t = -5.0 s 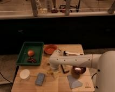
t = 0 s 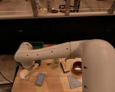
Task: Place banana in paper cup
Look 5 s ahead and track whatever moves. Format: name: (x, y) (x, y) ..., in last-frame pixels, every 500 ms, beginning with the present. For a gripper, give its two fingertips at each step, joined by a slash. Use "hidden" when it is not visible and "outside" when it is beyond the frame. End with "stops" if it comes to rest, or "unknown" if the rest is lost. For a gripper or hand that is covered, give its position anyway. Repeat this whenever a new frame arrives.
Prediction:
yellow banana: (30, 72) (29, 72) (28, 72) (28, 73) (27, 73) (26, 73) (25, 74) (24, 74) (23, 74) (23, 75) (22, 75)
robot's right gripper: (31, 73)/(29, 72) (29, 74)/(27, 73) (27, 74)/(26, 73) (25, 75)/(24, 75) (24, 76)/(23, 76) (22, 77)/(21, 76) (22, 77)/(20, 76) (21, 77)/(20, 76) (21, 77)/(20, 76) stops

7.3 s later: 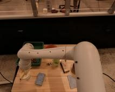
robot's right gripper: (23, 74)/(22, 74) (24, 75)/(21, 74) (28, 76)/(16, 72) (29, 77)/(15, 72) (29, 77)/(15, 72) (30, 76)/(15, 72) (30, 75)/(16, 71) (31, 74)/(16, 71) stops

